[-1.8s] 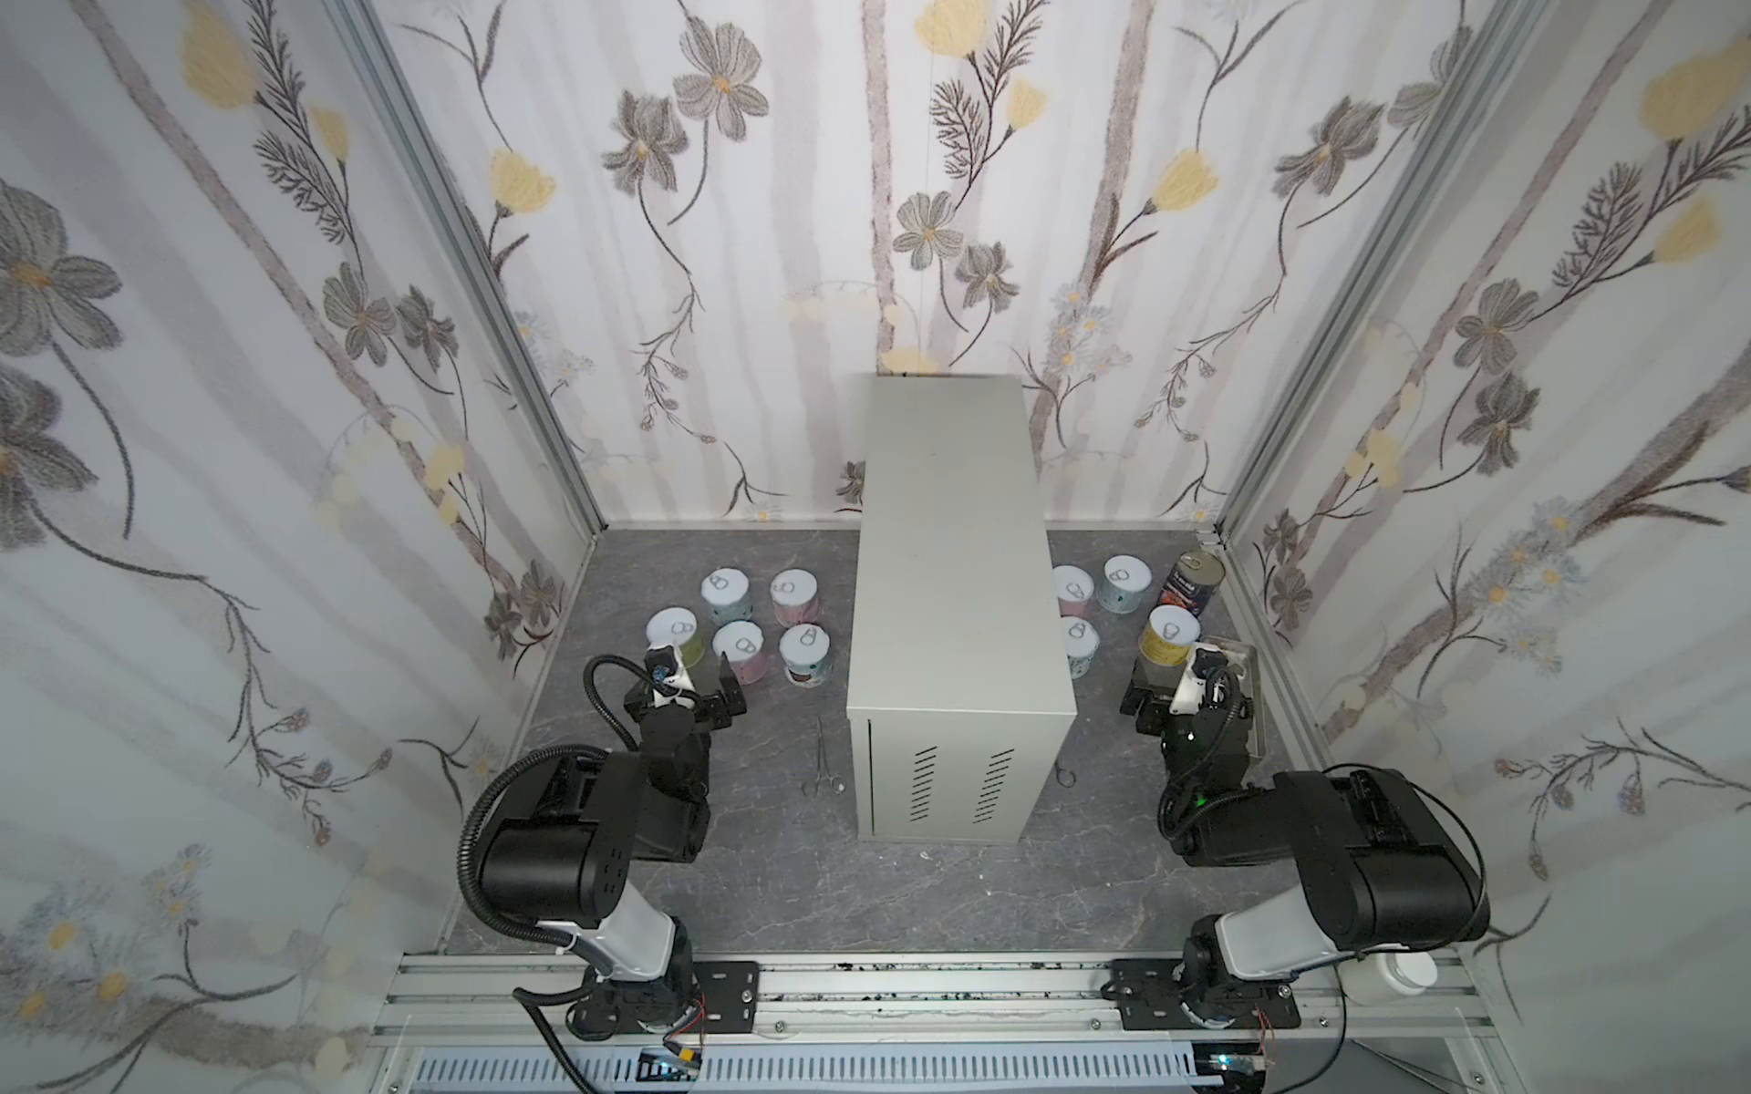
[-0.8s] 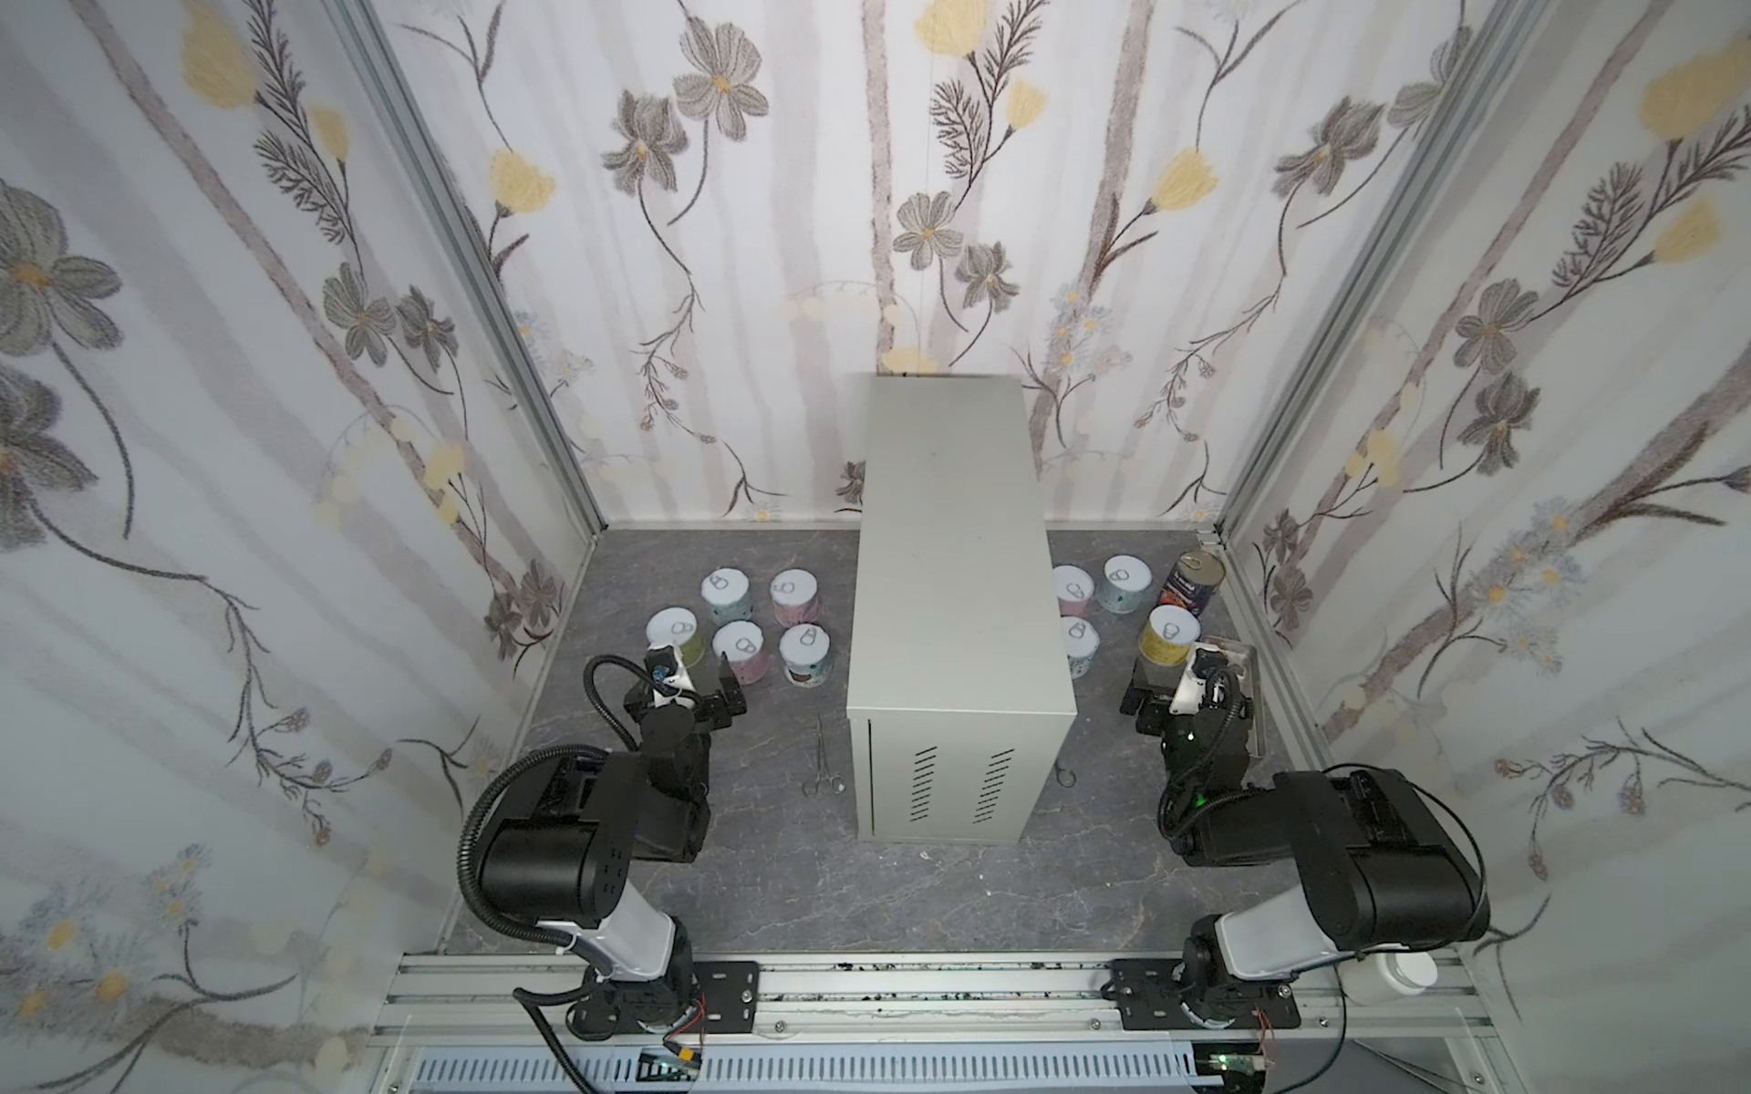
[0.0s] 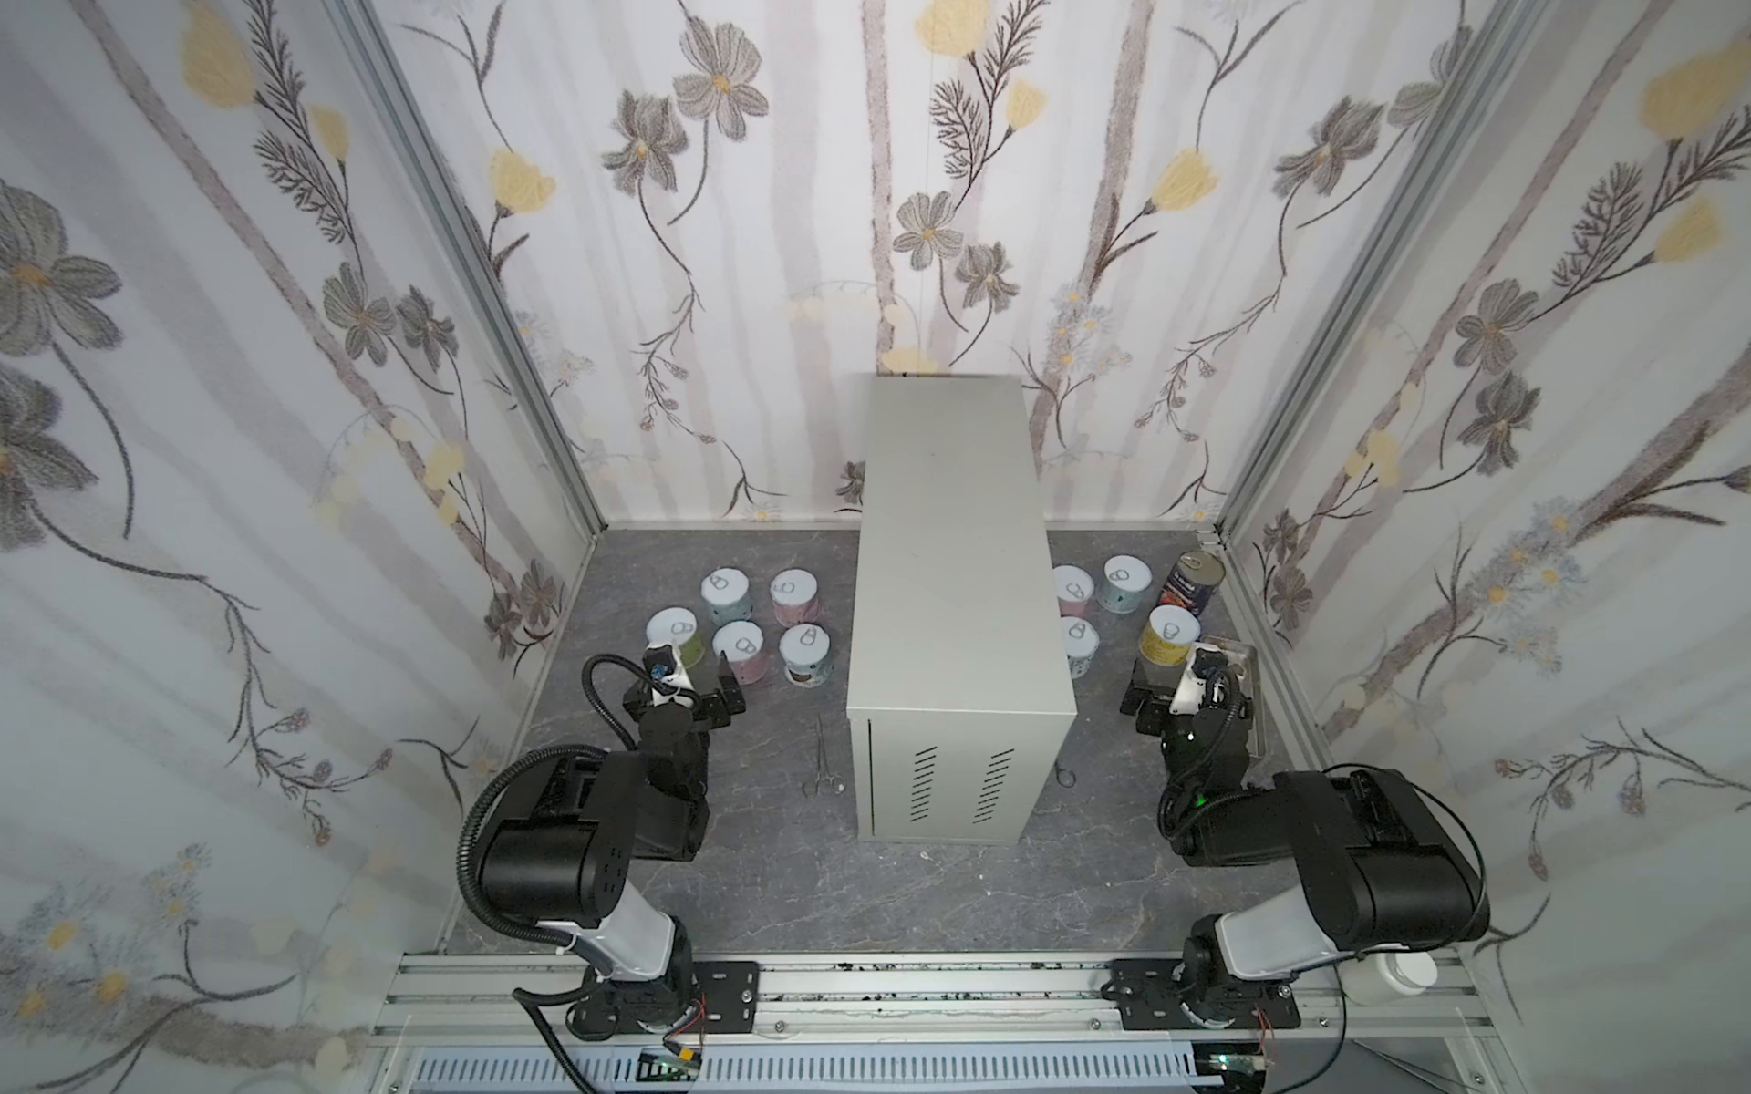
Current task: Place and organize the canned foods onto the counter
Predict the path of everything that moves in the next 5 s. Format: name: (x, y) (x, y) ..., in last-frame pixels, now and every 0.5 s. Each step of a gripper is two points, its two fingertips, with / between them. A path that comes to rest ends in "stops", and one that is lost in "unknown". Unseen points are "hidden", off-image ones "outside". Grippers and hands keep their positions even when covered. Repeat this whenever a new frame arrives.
light blue can: (1075, 645) (1075, 645) (1075, 645) (1075, 645) (1075, 645) (1075, 645) (1077, 648) (1103, 574) (1101, 478) (1066, 443) (1027, 435)
robot's left gripper: (650, 667)/(717, 656) (649, 667)/(715, 655) (619, 557)/(694, 543) (632, 508)/(712, 507) (655, 536)/(731, 538) (658, 544)/(734, 545) (665, 550)/(739, 551) (668, 540)/(742, 543) (683, 534)/(754, 539) (692, 546)/(760, 548) (690, 553)/(759, 552)
robot's right gripper: (1137, 661)/(1207, 671) (1144, 635)/(1215, 647) (1143, 555)/(1213, 574) (1070, 595)/(1130, 606) (1045, 614)/(1101, 623) (1033, 635)/(1089, 637) (1045, 639)/(1082, 639) (1074, 579)/(1118, 581) (1098, 429)/(1149, 434) (1033, 395)/(1083, 392) (979, 412)/(1027, 399)

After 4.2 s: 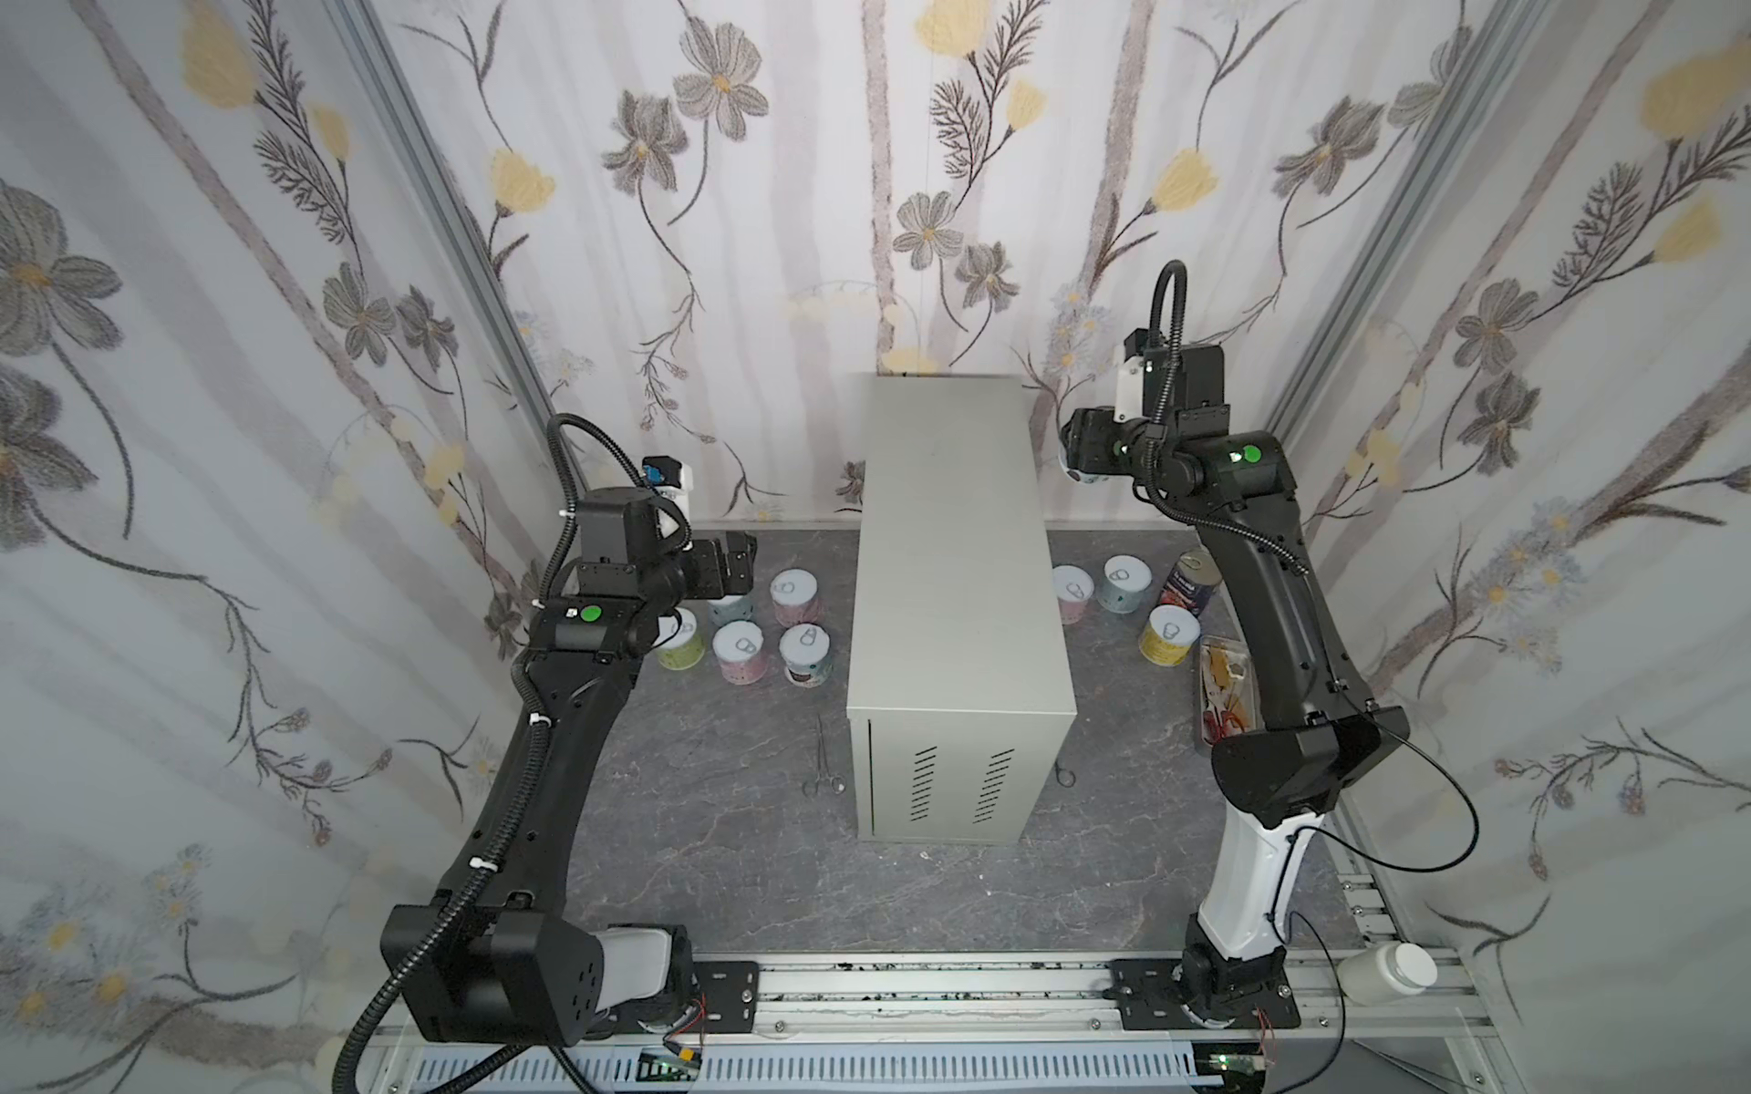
light blue can: (1089, 449) (1050, 440) (1012, 431) (996, 435) (986, 443) (985, 443) (985, 443) (985, 443) (985, 439) (983, 417) (980, 406)
robot's left gripper: (686, 538)/(756, 543) (692, 551)/(760, 552) (691, 555)/(759, 554) (694, 556)/(762, 554) (696, 556)/(763, 555) (696, 559)/(763, 559) (700, 571)/(766, 570) (700, 578)/(766, 577) (704, 585)/(769, 582) stops
robot's right gripper: (1071, 430)/(1121, 431) (1001, 400)/(1050, 392) (972, 420)/(1020, 404) (963, 429)/(1009, 412) (951, 432)/(1007, 410) (945, 435)/(1010, 409) (962, 467)/(1029, 443) (969, 477)/(1029, 457) (960, 457)/(1014, 440) (959, 427)/(1008, 414) (958, 407)/(1006, 395)

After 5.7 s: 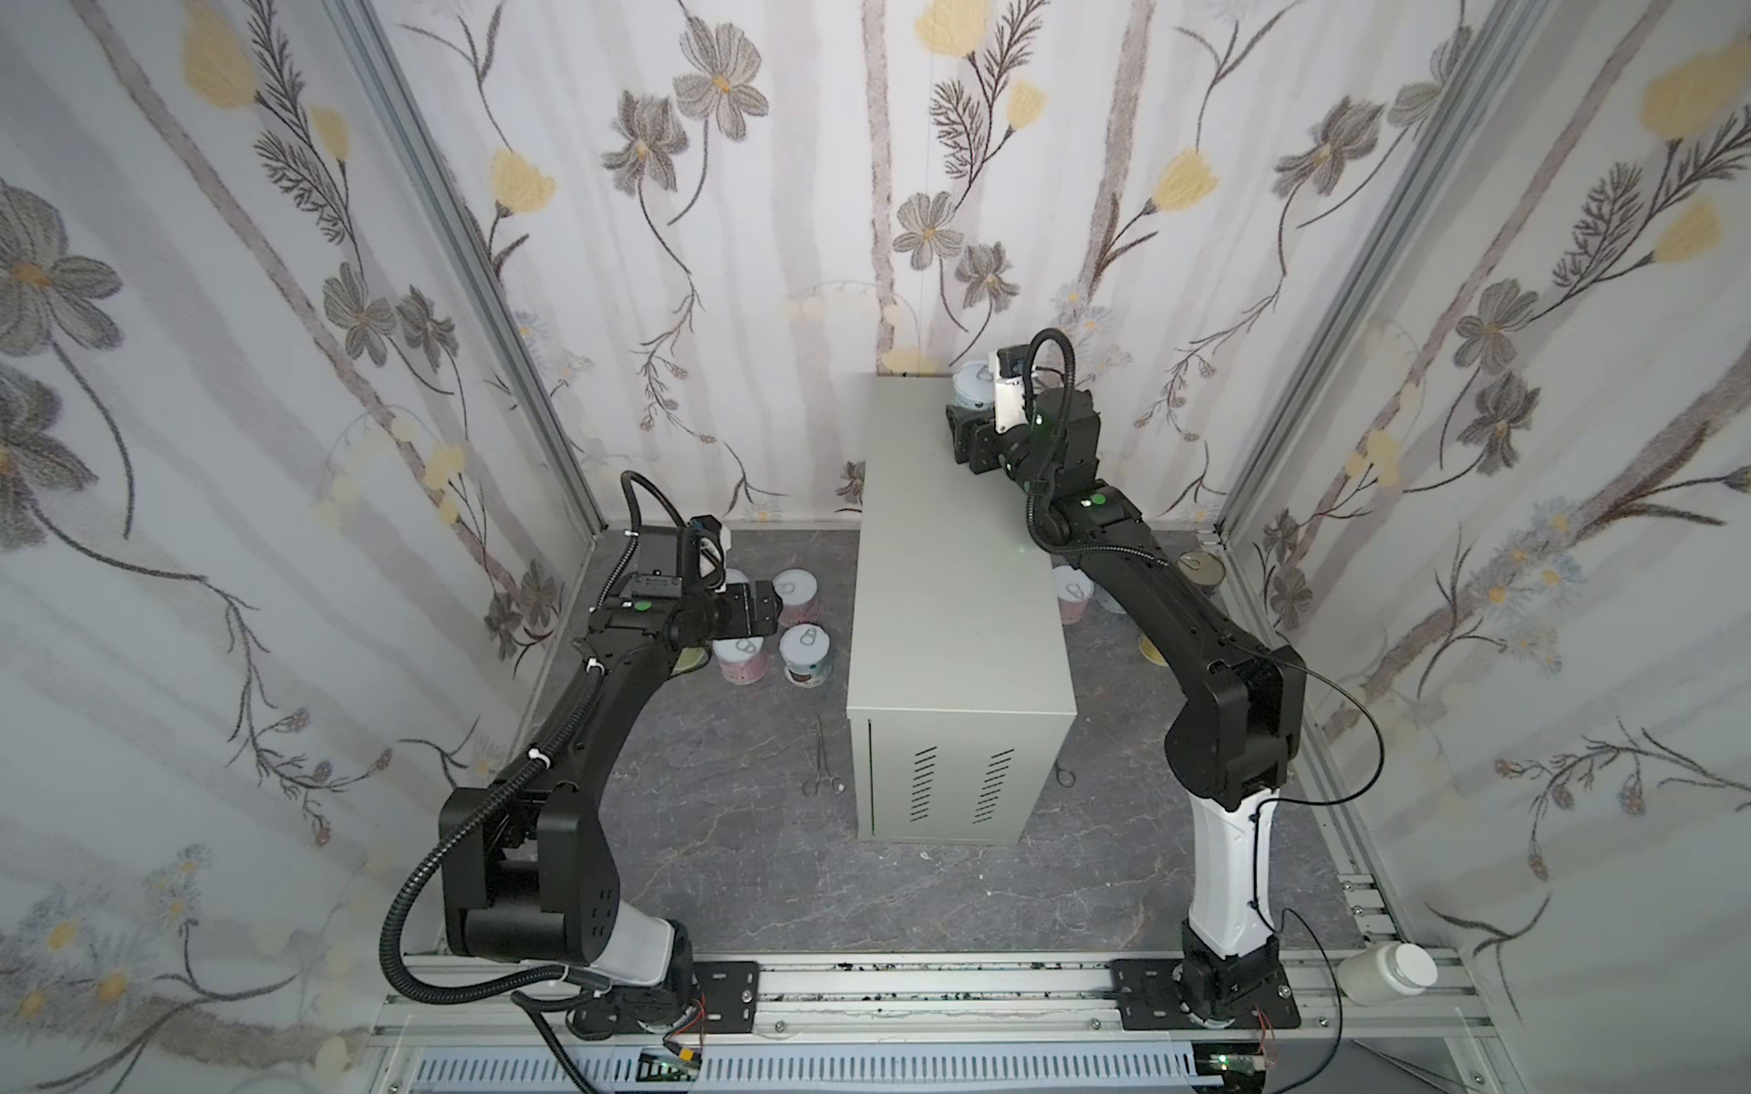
light blue can with brown picture: (804, 654) (804, 654) (804, 654) (804, 654) (804, 654) (804, 657) hidden hidden hidden hidden (900, 476)
robot's left gripper: (722, 605)/(783, 604) (768, 642)/(829, 641) (772, 653)/(830, 648) (785, 652)/(839, 647) (787, 648)/(835, 644) (791, 650)/(833, 649) (786, 631)/(828, 629) (769, 549)/(817, 548) (780, 441)/(832, 444) (848, 451)/(899, 463) (883, 459)/(932, 474)
robot's right gripper: (948, 409)/(999, 395) (948, 419)/(1013, 401) (979, 461)/(1047, 440) (1037, 496)/(1112, 475) (1052, 538)/(1125, 522) (1061, 541)/(1138, 523) (1066, 525)/(1146, 505) (1050, 500)/(1128, 476) (1054, 503)/(1133, 477) (1057, 521)/(1135, 496) (1058, 528)/(1135, 503)

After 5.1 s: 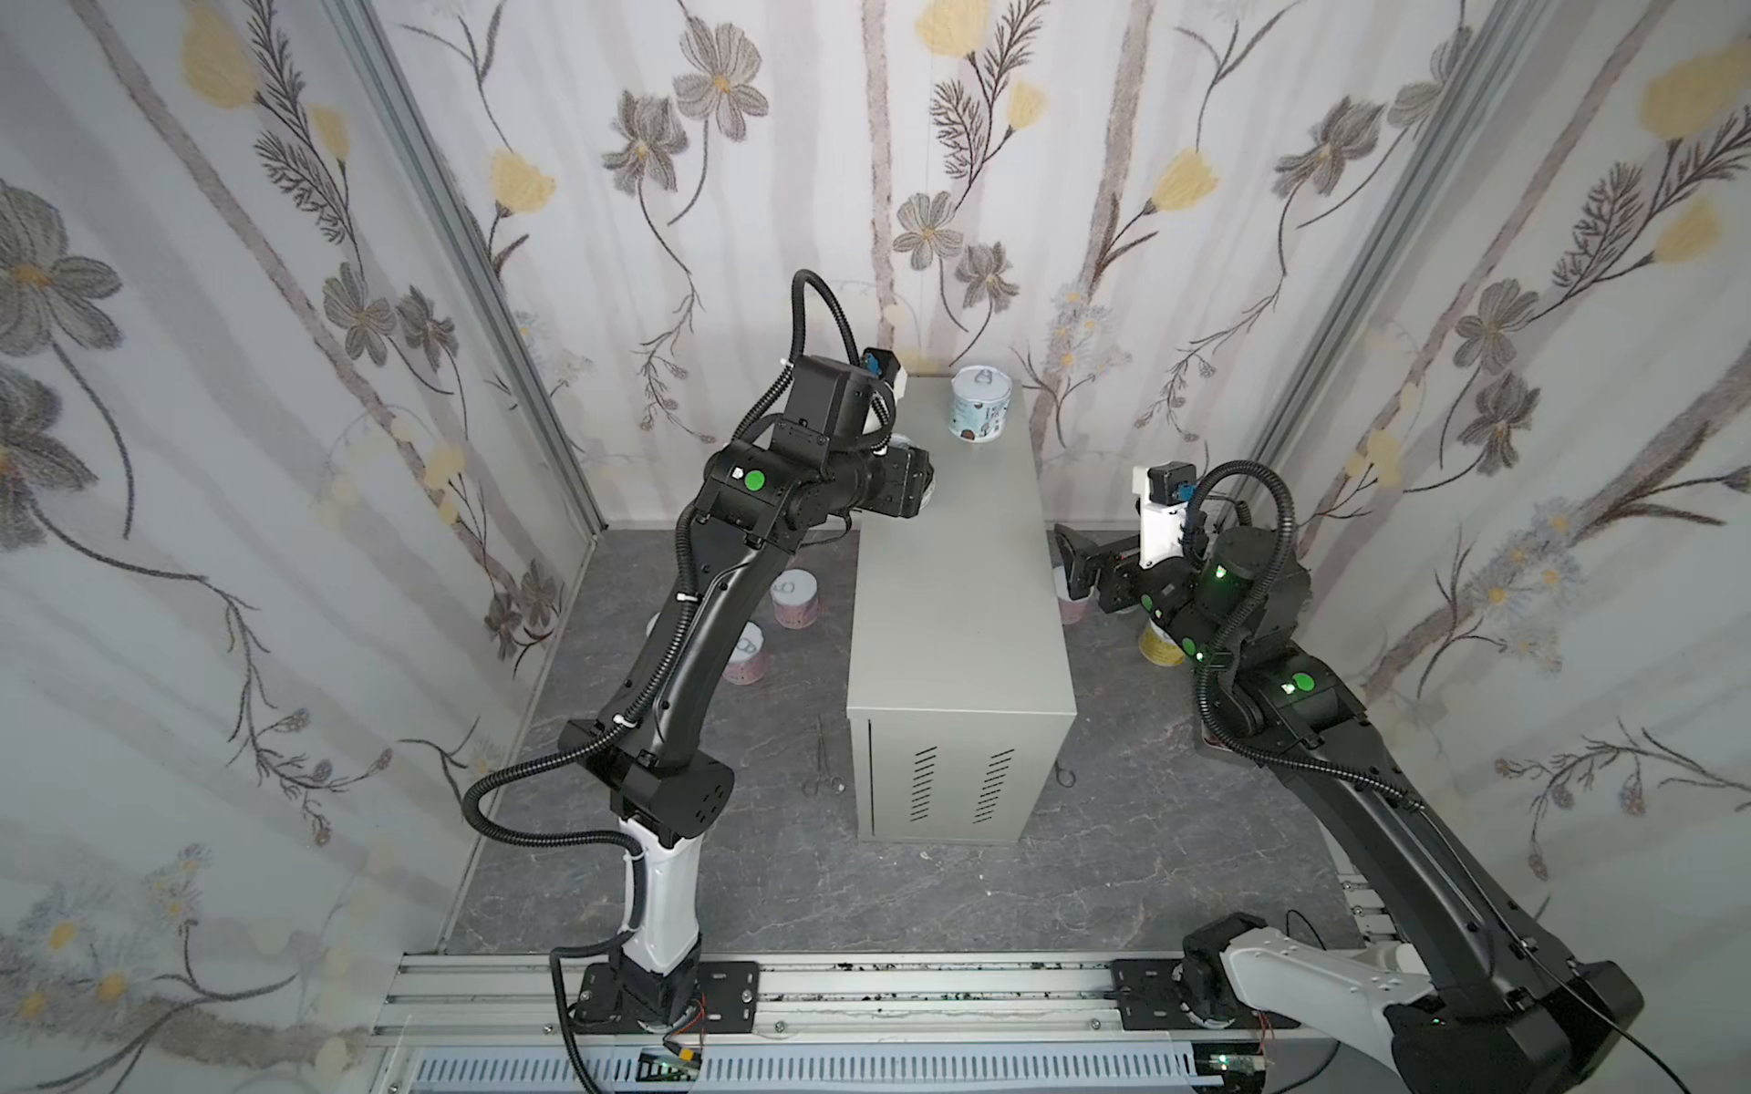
light blue can with brown picture: (900, 476) (905, 483) (908, 488) (908, 484) (911, 481) (911, 464) (907, 434) (914, 416) (919, 407) stops
robot's left gripper: (884, 459)/(934, 475) (895, 458)/(953, 478) (877, 435)/(948, 464) (855, 494)/(918, 532) (880, 478)/(935, 512) (882, 453)/(929, 479) (885, 424)/(927, 447) (890, 407)/(932, 430) (895, 399)/(935, 422) stops
robot's right gripper: (1057, 528)/(1135, 503) (1056, 536)/(1133, 511) (1041, 506)/(1115, 476) (1021, 473)/(1092, 444) (1006, 458)/(1073, 427) (990, 441)/(1052, 409) (976, 430)/(1035, 397) (972, 426)/(1030, 392) stops

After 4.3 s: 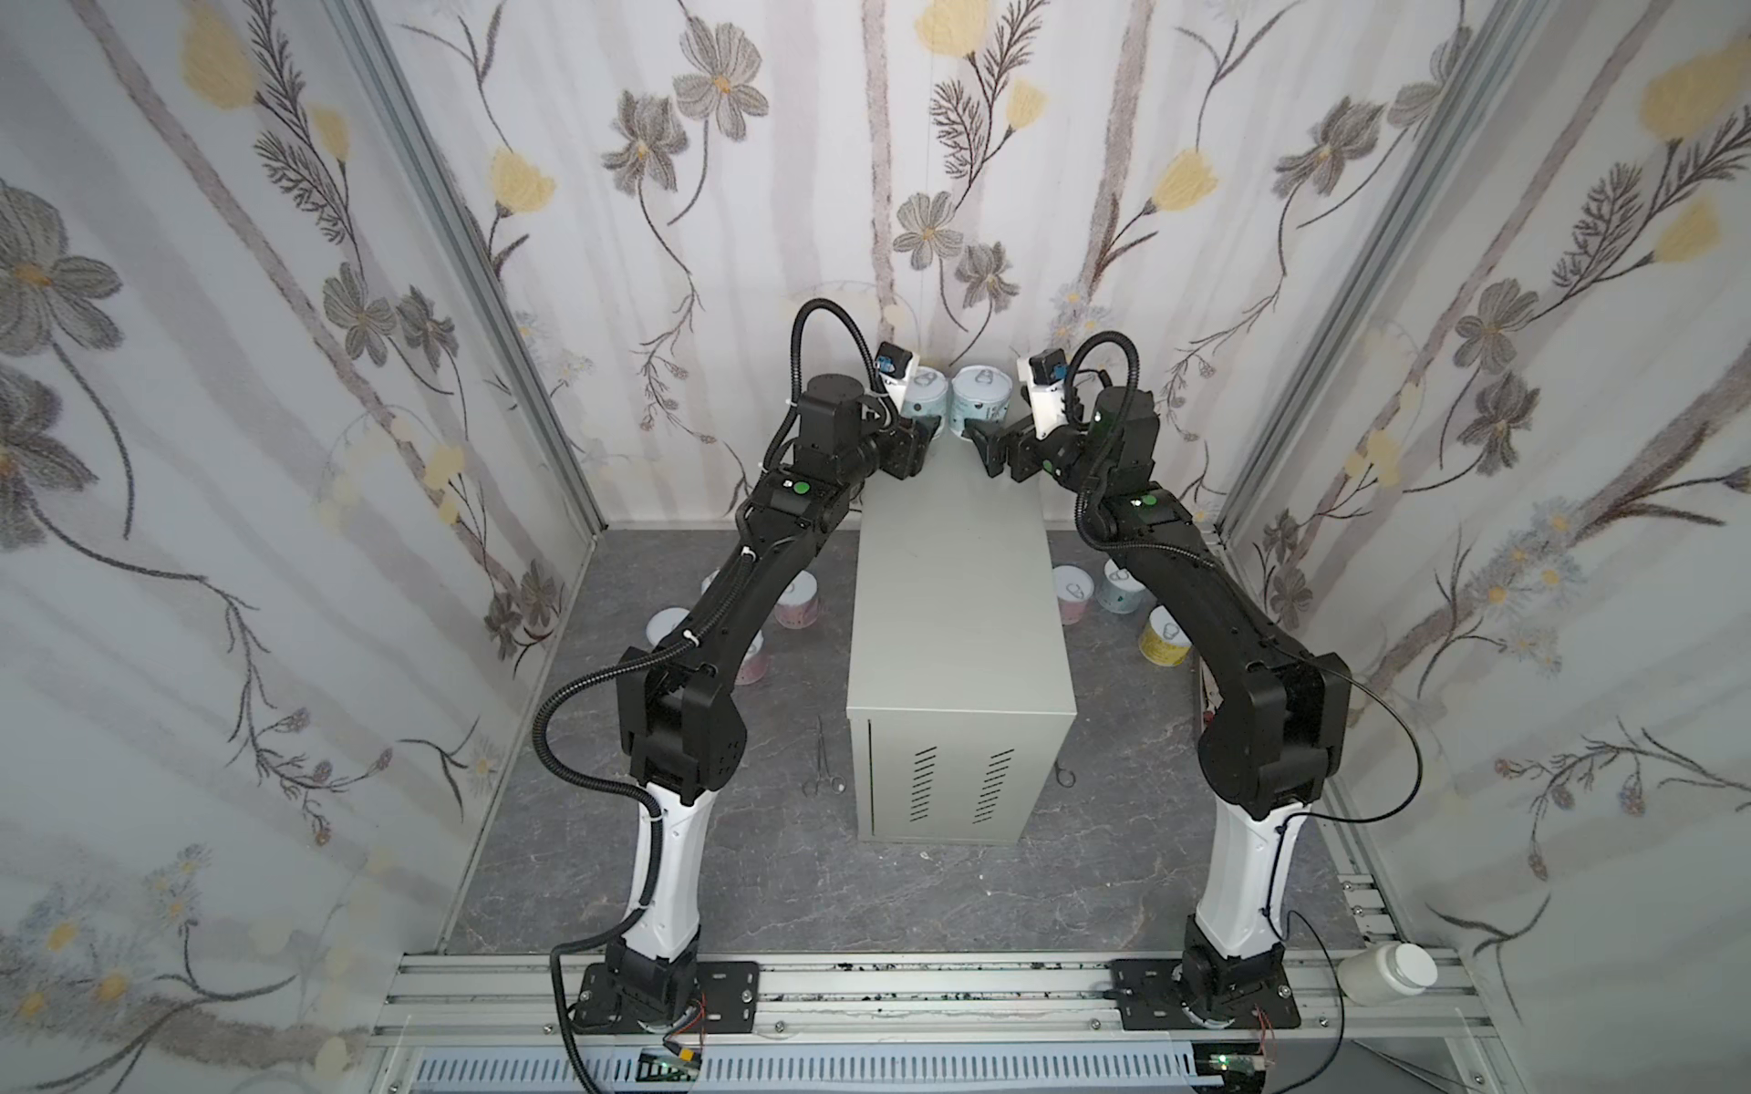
robot's left gripper: (897, 396)/(937, 418) (899, 397)/(938, 420) (901, 397)/(939, 420) (903, 398)/(942, 422) (902, 399)/(944, 424) (895, 402)/(941, 430) (867, 393)/(921, 425) (800, 415)/(872, 447) (748, 460)/(828, 488) (740, 489)/(819, 512) (728, 493)/(808, 514)
robot's right gripper: (969, 421)/(1022, 390) (967, 418)/(1020, 387) (966, 418)/(1016, 387) (963, 418)/(1011, 389) (960, 417)/(1006, 389) (960, 418)/(1007, 388) (988, 426)/(1045, 390) (1127, 479)/(1206, 477) (1163, 604)/(1233, 631) (1148, 603)/(1208, 630) (1147, 614)/(1204, 641)

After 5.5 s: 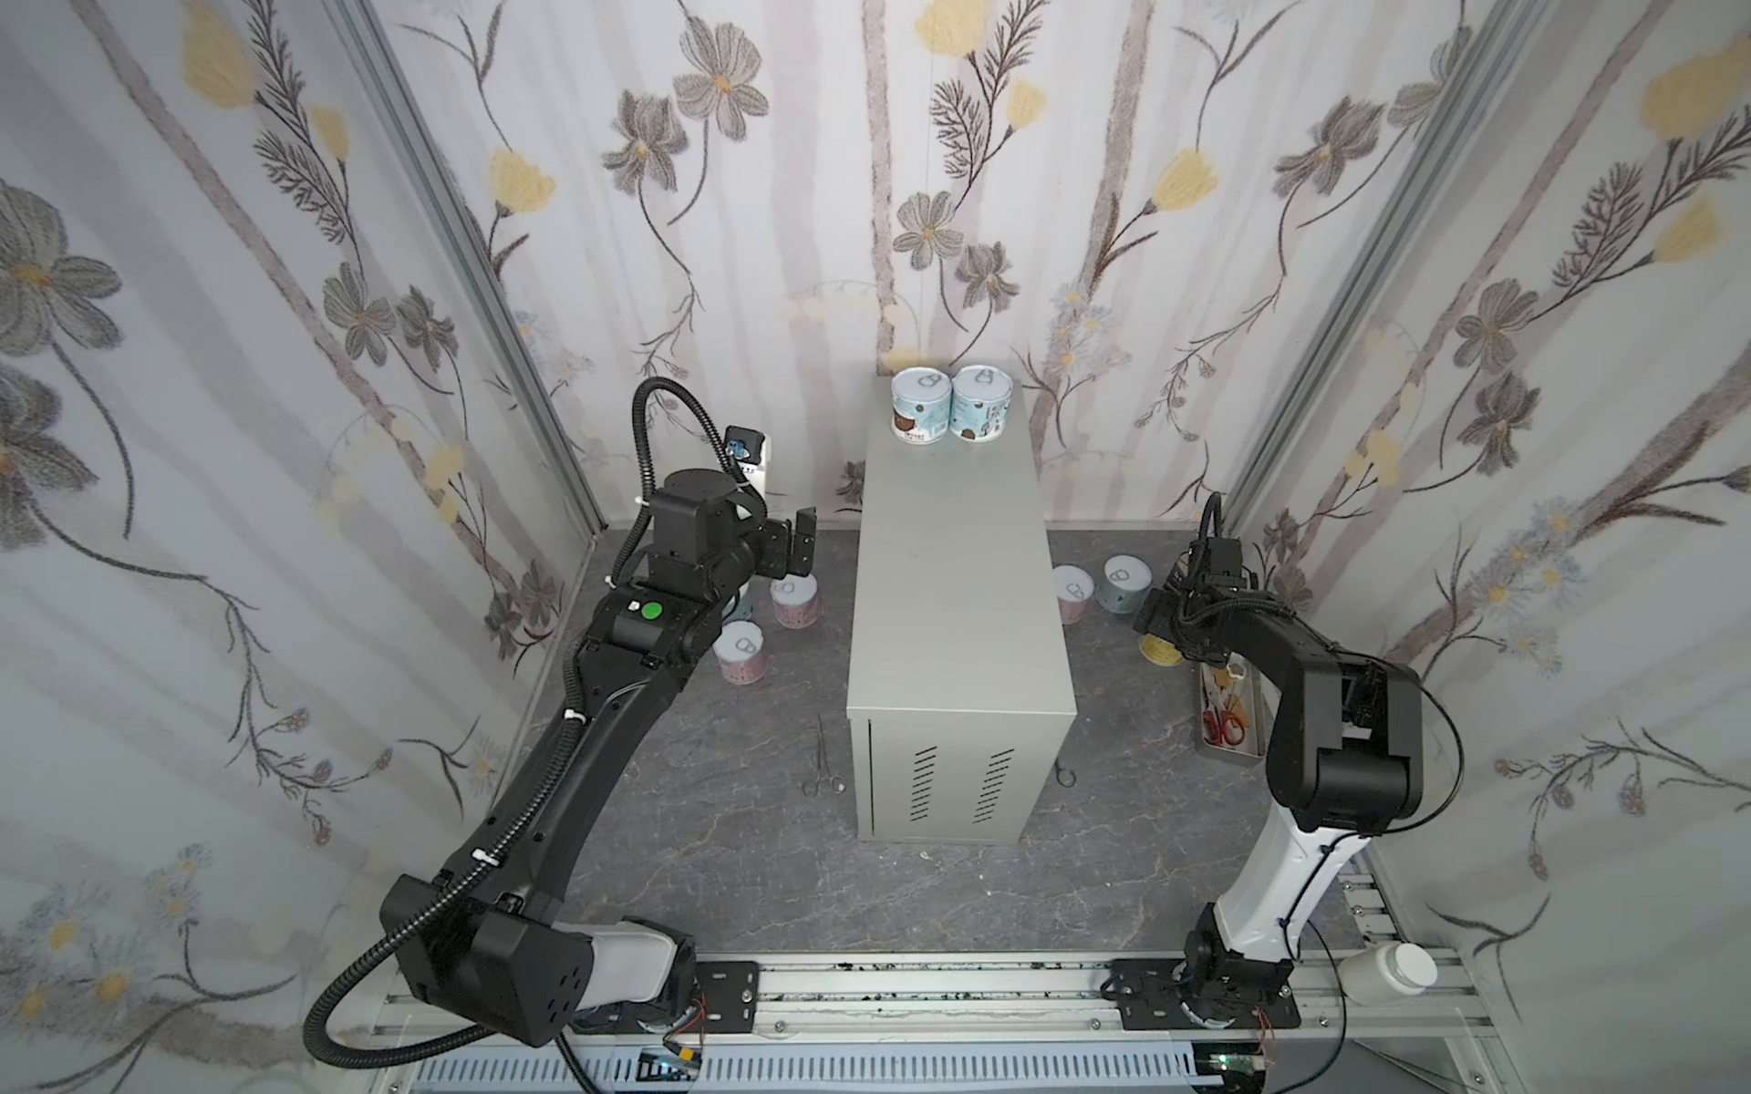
yellow can: (1168, 637) (1168, 637) (1164, 639) (1163, 577) (1163, 499) (1108, 450) (1034, 436) (1000, 452) stops
robot's right gripper: (1148, 620)/(1202, 643) (1148, 618)/(1194, 636) (1147, 616)/(1189, 633) (1155, 611)/(1202, 626) (1150, 506)/(1204, 511) (1086, 431)/(1142, 426) (1016, 429)/(1069, 417) (977, 450)/(1028, 432) (973, 448)/(1023, 429) (967, 449)/(1019, 429) (966, 467)/(1027, 441)

